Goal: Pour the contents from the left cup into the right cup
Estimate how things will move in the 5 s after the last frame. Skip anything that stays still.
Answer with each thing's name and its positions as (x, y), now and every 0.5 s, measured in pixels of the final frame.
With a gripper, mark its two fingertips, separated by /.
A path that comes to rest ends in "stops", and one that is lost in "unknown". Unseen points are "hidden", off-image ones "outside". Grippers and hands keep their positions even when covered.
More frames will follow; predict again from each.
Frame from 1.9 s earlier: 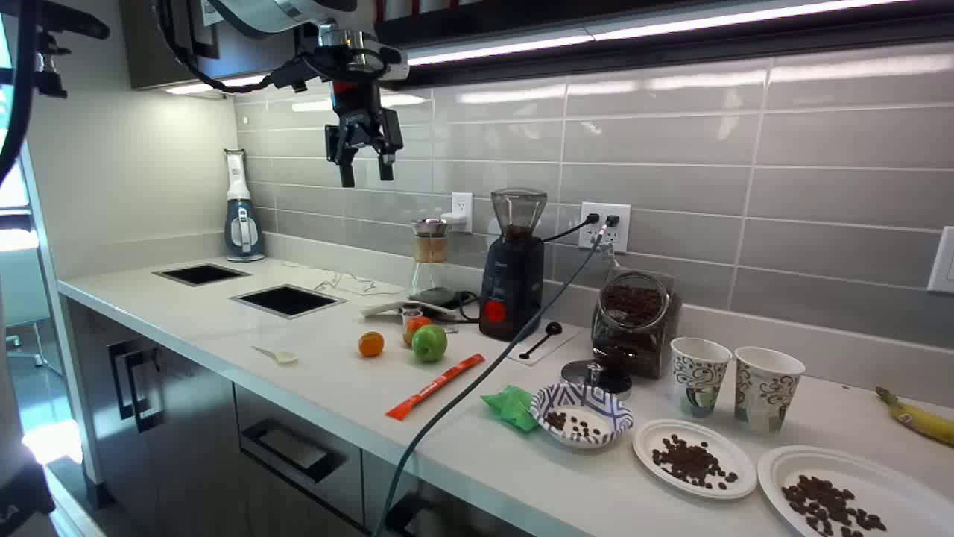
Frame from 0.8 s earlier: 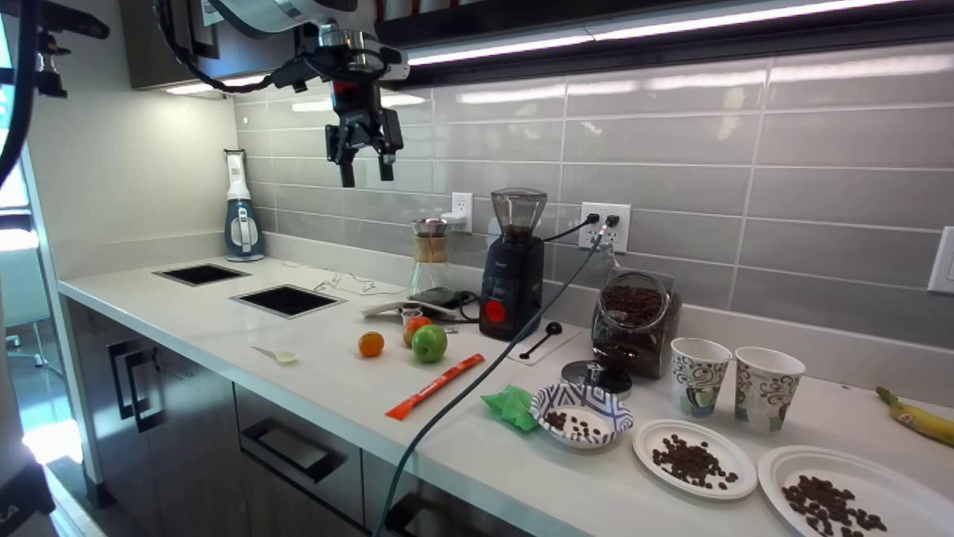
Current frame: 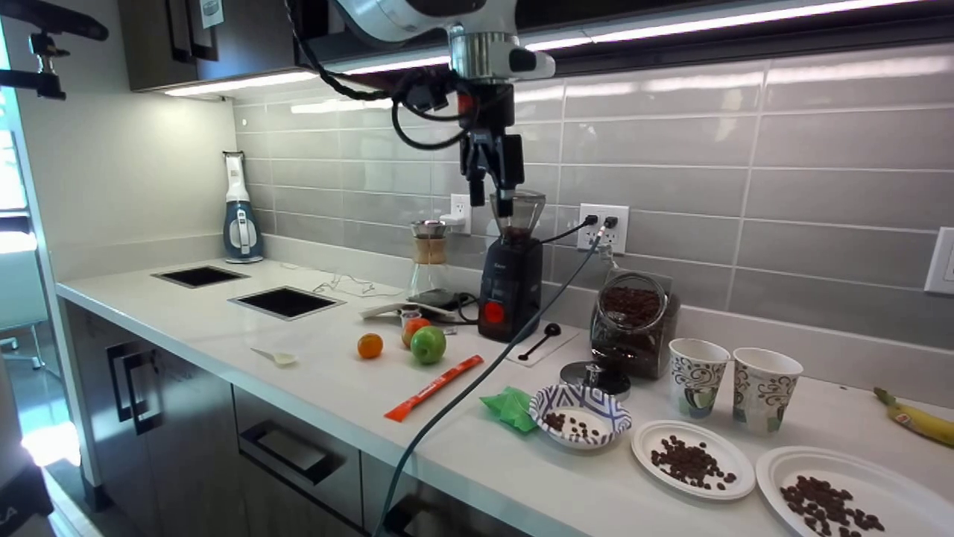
gripper: (506, 214)/(480, 205) (576, 253)/(551, 234) (579, 257)/(555, 237) (579, 257)/(556, 236) (650, 259)/(608, 242) (737, 295)/(672, 284) (756, 324)/(693, 310) (754, 347)/(699, 327) (743, 366)/(698, 339) (732, 377)/(694, 347) (728, 384)/(700, 358)

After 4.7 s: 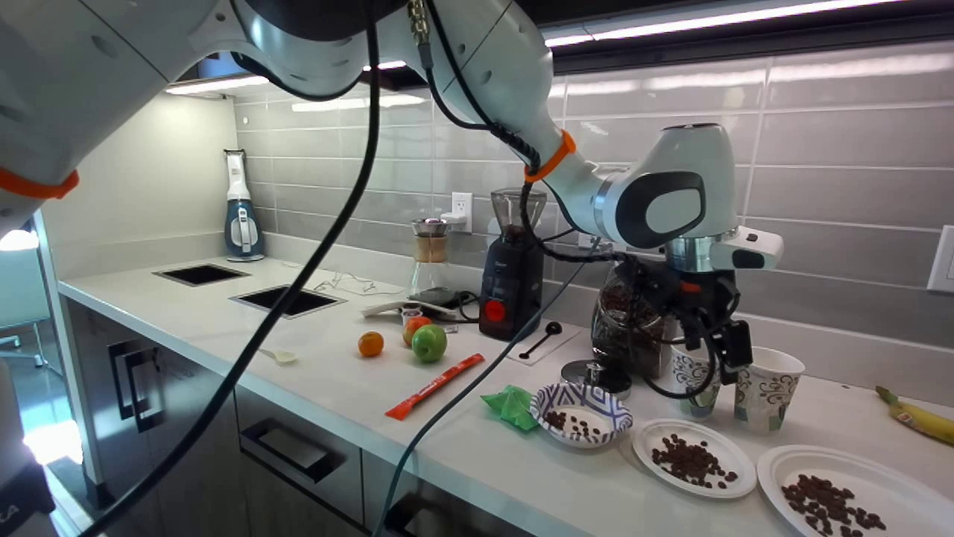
patterned paper cup: (698, 376) (698, 376) (694, 376) (689, 362) (688, 330) (689, 295) (733, 268) (784, 246) (802, 247) stops
gripper: (730, 382)/(694, 351) (735, 384)/(705, 356) (727, 376)/(708, 357) (712, 367)/(711, 365) (721, 331)/(720, 330) (711, 290)/(709, 289) (762, 234)/(760, 234) (798, 217)/(795, 217) (818, 222)/(815, 222) (808, 226)/(806, 227) (803, 221)/(800, 222)

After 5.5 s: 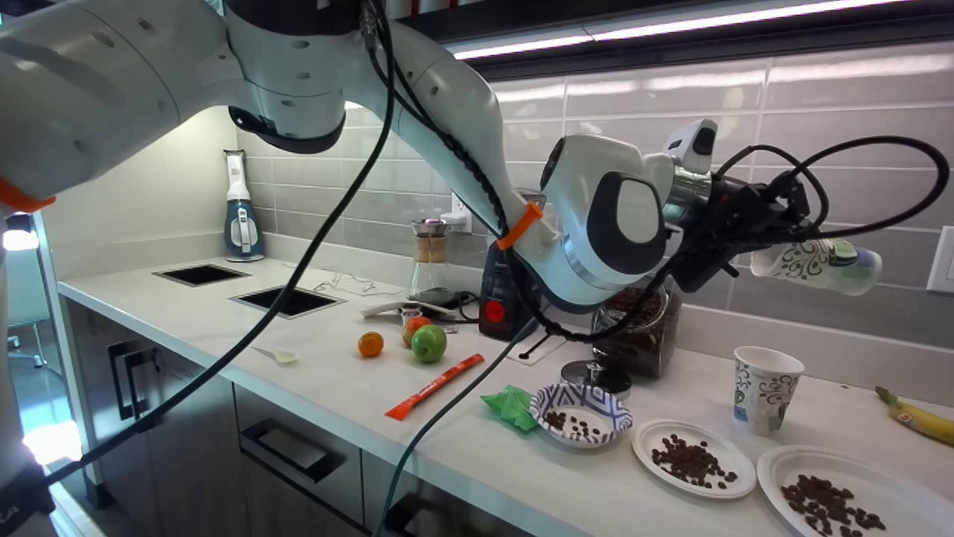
patterned paper cup: (815, 263) (804, 259) (802, 261) (805, 265) (811, 270) (814, 271) (822, 269) (838, 267) (844, 262) (845, 259) (845, 252)
gripper: (812, 233)/(810, 234) (792, 230)/(790, 232) (789, 233)/(787, 235) (787, 241)/(785, 243) (804, 243)/(802, 245) (798, 249)/(797, 251) (808, 244)/(807, 247) (820, 244)/(819, 246) (822, 236)/(821, 238) (823, 236)/(822, 239) (822, 227)/(821, 229)

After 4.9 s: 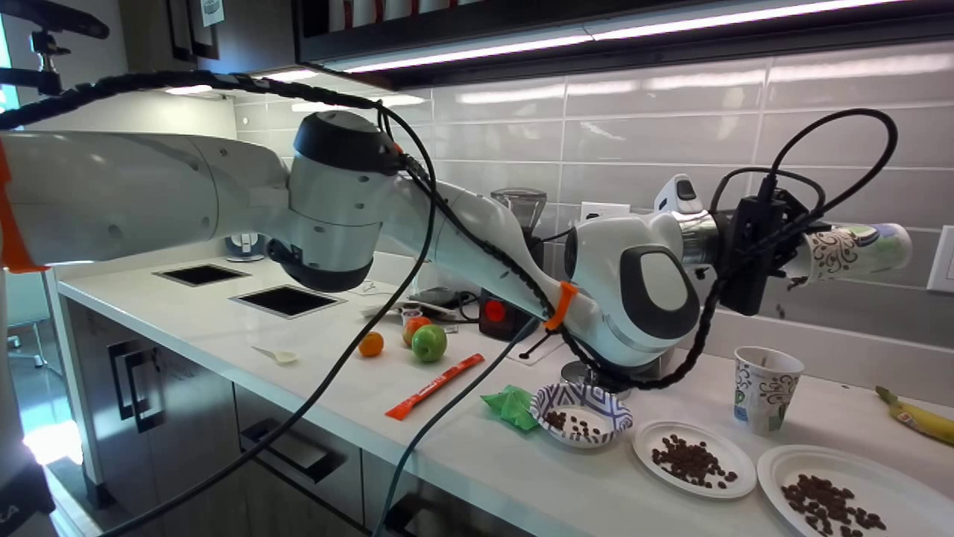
patterned paper cup: (845, 252) (845, 252) (843, 247) (841, 242) (842, 241) (842, 239) (842, 234) (842, 228) (842, 220) stops
gripper: (822, 229)/(821, 231) (821, 230)/(820, 232) (820, 227)/(820, 229) (816, 221)/(815, 223) (815, 219)/(814, 222) (816, 220)/(816, 222) (813, 216)/(813, 218) (813, 211)/(813, 213) (812, 202)/(812, 205) stops

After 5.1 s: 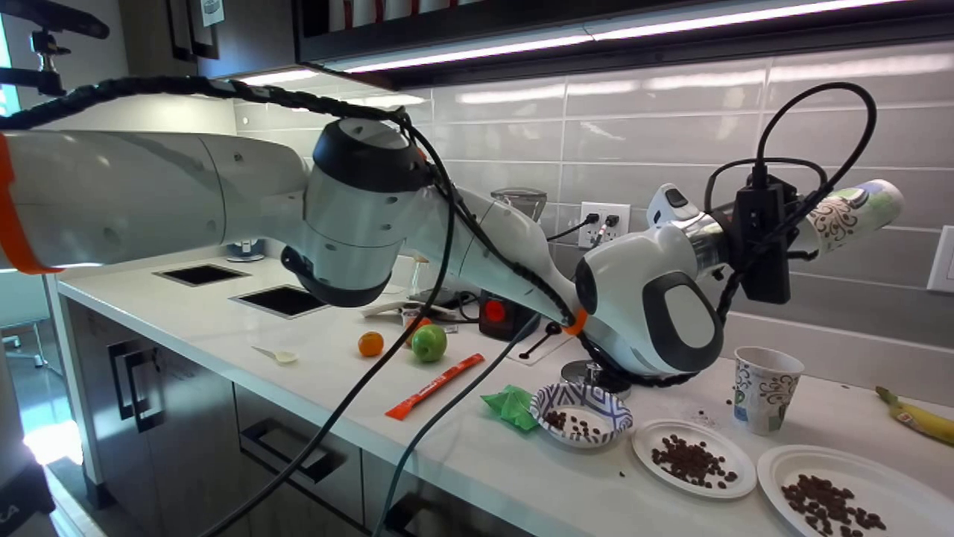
patterned paper cup: (844, 218) (860, 221) (900, 223) (907, 219) (876, 226) (820, 252) (759, 277) (703, 302) (657, 320) (599, 309) (579, 295)
gripper: (811, 201)/(811, 203) (826, 201)/(826, 204) (881, 197)/(880, 199) (904, 189)/(902, 191) (926, 193)/(923, 195) (890, 228)/(886, 230) (785, 245)/(781, 245) (731, 279)/(728, 279) (689, 307)/(686, 307) (622, 297)/(620, 297) (588, 279)/(586, 279)

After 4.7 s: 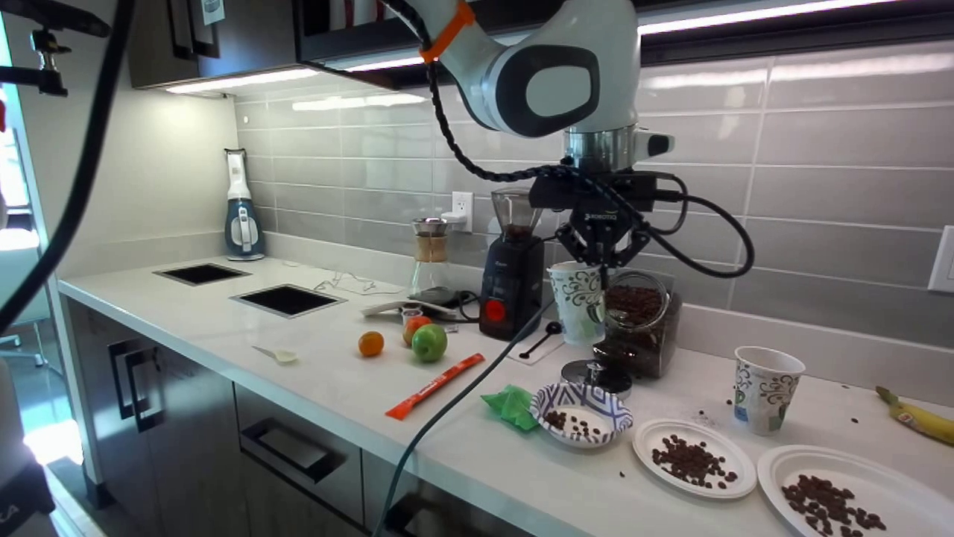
patterned paper cup: (580, 303) (579, 292) (618, 314) (651, 339) (663, 352) (666, 362) (663, 370) stops
gripper: (605, 289)/(603, 289) (595, 275)/(593, 275) (642, 295)/(639, 295) (682, 332)/(680, 332) (690, 346)/(687, 345) (690, 359)/(688, 358) (690, 366)/(688, 365) (682, 368)/(680, 367) (701, 367)/(669, 356) (731, 324)/(671, 309) (729, 280)/(664, 276)

